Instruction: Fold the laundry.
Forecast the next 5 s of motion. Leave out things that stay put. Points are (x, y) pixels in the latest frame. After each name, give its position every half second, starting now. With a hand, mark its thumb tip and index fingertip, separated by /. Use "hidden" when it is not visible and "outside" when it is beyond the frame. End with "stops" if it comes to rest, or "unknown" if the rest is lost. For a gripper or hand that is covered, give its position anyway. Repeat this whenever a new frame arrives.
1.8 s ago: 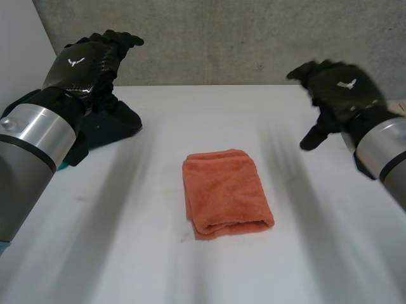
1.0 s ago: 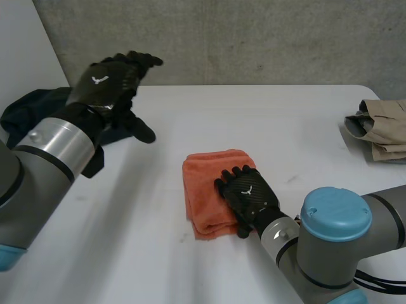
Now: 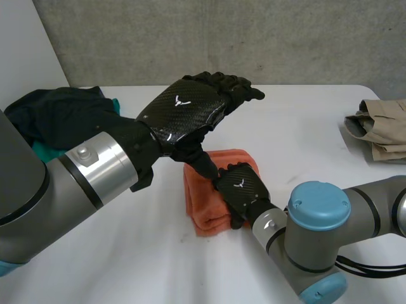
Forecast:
orange towel: (225, 191) (232, 166) (363, 32) (389, 105) (388, 107) stops
dark navy shorts: (67, 118) (67, 118) (67, 118) (67, 118) (67, 118) (67, 118) (67, 118) (70, 117) (81, 122) (122, 148) (163, 174)
left robot hand: (216, 176)/(263, 96) (213, 179)/(261, 100) (209, 177)/(255, 98) (205, 179)/(246, 103) (205, 176)/(246, 99) (204, 174)/(246, 96) (141, 97)/(150, 20) (106, 114)/(112, 76) (79, 132)/(83, 122) (86, 150)/(94, 133) (93, 169)/(104, 143)
right robot hand: (235, 227)/(215, 184) (244, 186)/(227, 153) (374, 44)/(367, 22) outside outside outside outside outside (292, 181)/(270, 123) (282, 193)/(256, 139) (272, 205)/(242, 154)

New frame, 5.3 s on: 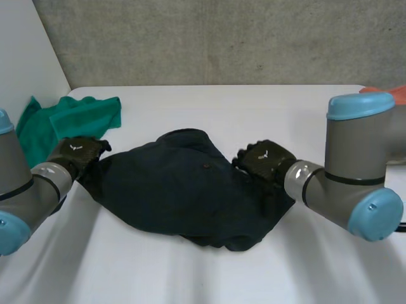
dark navy shorts: (187, 190) (189, 191) (197, 199) (204, 205) (204, 198) (209, 185) (215, 170) (218, 177) (217, 201) (218, 203) (224, 186)
left robot hand: (97, 180)/(110, 149) (90, 167)/(106, 146) (115, 148)/(123, 137) (130, 127)/(140, 112) (134, 111)/(145, 94) (140, 144)/(152, 124) (147, 188)/(160, 167) (147, 231)/(163, 205) (145, 245)/(165, 210) (146, 252)/(167, 208) (135, 244)/(156, 201)
right robot hand: (266, 212)/(233, 163) (253, 198)/(229, 158) (268, 235)/(241, 199) (272, 234)/(241, 190) (254, 177)/(237, 151) (260, 179)/(244, 155) (272, 196)/(253, 169) (285, 223)/(263, 194) (304, 247)/(277, 205) (315, 252)/(289, 198) (320, 221)/(299, 180)

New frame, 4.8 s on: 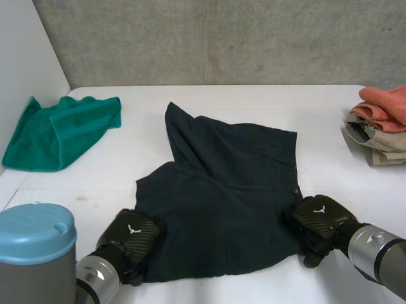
dark navy shorts: (218, 203) (232, 160) (237, 151) (227, 52) (219, 118) (210, 172) (200, 212) (200, 212) (200, 212) (205, 207) (209, 202)
left robot hand: (138, 281)/(162, 233) (129, 188)/(147, 154) (141, 129)/(152, 108) (130, 28)/(138, 22) (146, 150)/(155, 134) (146, 181)/(159, 153) (141, 174)/(158, 136) (145, 177)/(156, 161) (132, 180)/(141, 165) (136, 217)/(148, 195) (141, 253)/(155, 226)
right robot hand: (308, 263)/(287, 216) (338, 158)/(318, 125) (329, 118)/(309, 93) (322, 26)/(311, 21) (288, 145)/(271, 124) (289, 213)/(266, 184) (302, 252)/(275, 220) (301, 250)/(273, 217) (302, 251)/(275, 218) (301, 237)/(277, 205) (301, 224)/(278, 193)

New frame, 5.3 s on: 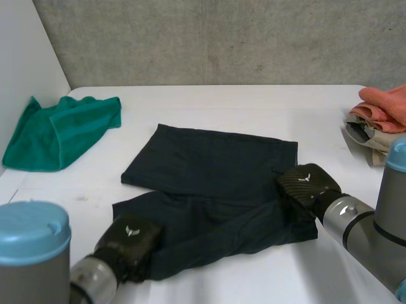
dark navy shorts: (212, 199) (217, 173) (220, 152) (228, 154) (241, 157) (235, 162) (227, 168) (227, 169) (224, 168) (268, 128) (342, 63)
left robot hand: (143, 275)/(159, 244) (158, 191)/(173, 144) (167, 130)/(181, 71) (159, 154)/(173, 97) (159, 159)/(169, 100) (171, 148)/(182, 89) (195, 145)/(209, 96) (201, 163)/(219, 124) (205, 181)/(243, 126) (203, 183)/(247, 120) (196, 174)/(239, 108)
right robot hand: (300, 215)/(278, 186) (297, 168)/(281, 127) (293, 146)/(282, 97) (301, 188)/(293, 152) (275, 173)/(267, 148) (231, 151)/(220, 114) (264, 148)/(251, 95) (270, 174)/(254, 130) (252, 188)/(236, 151) outside outside

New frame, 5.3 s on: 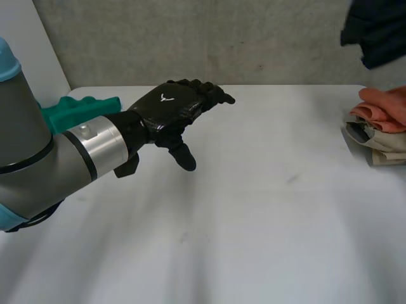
orange towel: (387, 110) (385, 116) (383, 120) stops
dark navy shorts: (387, 24) (389, 75) (390, 106) stops
green towel: (61, 132) (61, 132) (61, 132) (61, 132) (61, 132) (61, 132) (61, 132) (61, 132) (70, 121) (172, 154) (204, 165)
left robot hand: (192, 168)/(234, 101) (195, 174)/(238, 108) (187, 160)/(224, 92) (161, 115)/(183, 42) (81, 132)/(93, 82) (65, 144)/(75, 118) (70, 161)/(81, 130) (67, 161)/(75, 133) (71, 137)/(80, 119) (222, 201)/(258, 153) (182, 165)/(206, 115)
right robot hand: outside outside outside outside (299, 161)/(281, 103) (300, 175)/(282, 118) (303, 179)/(285, 122) (303, 180)/(286, 123) (305, 179)/(288, 123) (315, 173)/(301, 115) (309, 191)/(291, 136)

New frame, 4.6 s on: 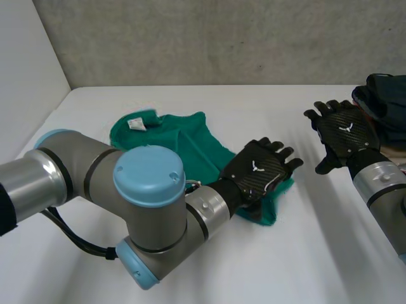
green towel: (197, 163) (204, 165) (204, 165) (205, 161) (196, 146) (179, 124) (186, 110) (192, 96) (205, 146) (208, 150) (208, 150)
left robot hand: (259, 219)/(302, 162) (170, 164)/(192, 116) (146, 157)/(159, 125) (151, 133)/(160, 112) (118, 91)/(129, 69) (95, 71)/(105, 48) (92, 85)/(100, 64) (89, 99)/(95, 80) (96, 137)/(103, 120) stops
right robot hand: (318, 171)/(304, 113) (306, 199)/(286, 145) (298, 226)/(274, 174) (298, 221)/(277, 169) (299, 192)/(287, 150) (305, 154)/(295, 133) (301, 144)/(286, 119) (298, 134)/(278, 105) (285, 193)/(269, 160) (290, 194)/(284, 162) (287, 202)/(277, 170)

